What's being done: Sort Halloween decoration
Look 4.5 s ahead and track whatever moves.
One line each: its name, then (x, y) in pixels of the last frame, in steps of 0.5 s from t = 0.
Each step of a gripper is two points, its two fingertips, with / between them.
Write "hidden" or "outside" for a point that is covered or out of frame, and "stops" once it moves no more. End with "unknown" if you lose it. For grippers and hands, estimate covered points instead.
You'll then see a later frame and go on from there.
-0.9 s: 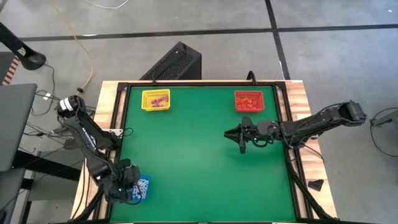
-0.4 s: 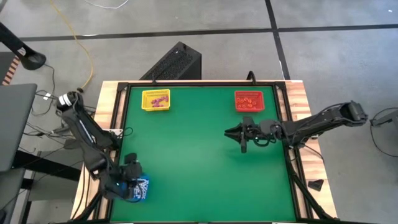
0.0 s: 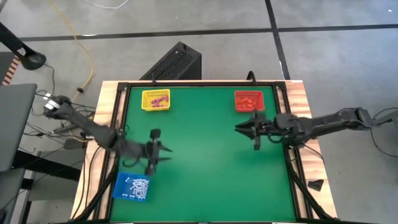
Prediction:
robot's left gripper: (173, 154)/(172, 160) (152, 131)/(151, 137) (153, 135)/(153, 140) (153, 141)/(152, 146) (155, 144)/(153, 149) (155, 140)/(155, 145) stops
robot's right gripper: (234, 130)/(234, 127) (244, 122)/(245, 119) (246, 126)/(246, 123) (248, 122)/(249, 119) stops

